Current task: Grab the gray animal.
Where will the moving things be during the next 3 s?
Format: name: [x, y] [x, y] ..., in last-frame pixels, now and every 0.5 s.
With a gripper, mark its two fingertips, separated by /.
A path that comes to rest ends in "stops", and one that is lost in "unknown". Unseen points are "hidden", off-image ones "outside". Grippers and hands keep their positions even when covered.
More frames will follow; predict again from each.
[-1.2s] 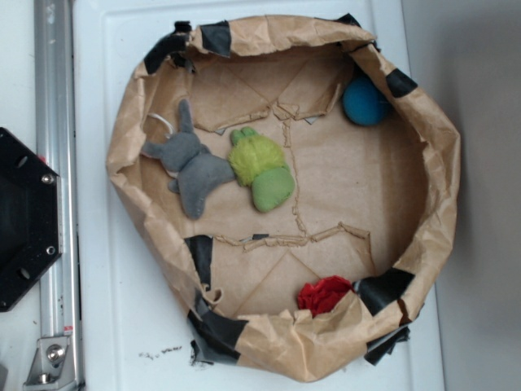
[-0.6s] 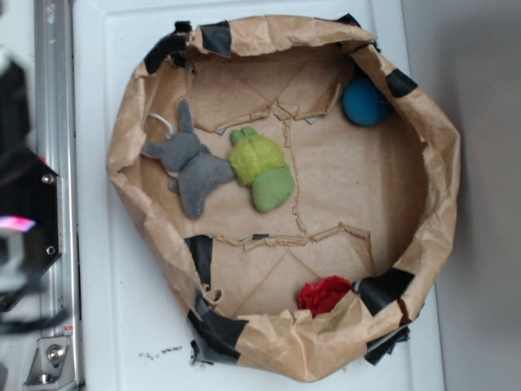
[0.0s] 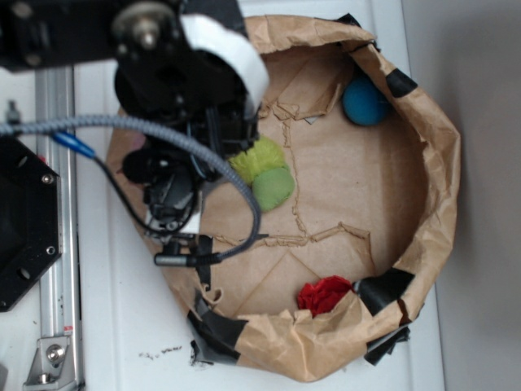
gray plush rabbit: [190, 165] hidden hidden hidden [207, 153] hidden hidden
green plush toy: [261, 169] [262, 169] [267, 165] [271, 161] [275, 157] hidden hidden
robot's right gripper: [196, 123]/[188, 217] [228, 146]/[215, 221] [213, 143]/[189, 214] [203, 117]/[175, 187] [231, 115]/[215, 163] [261, 130]/[254, 175] [295, 169]/[300, 217]

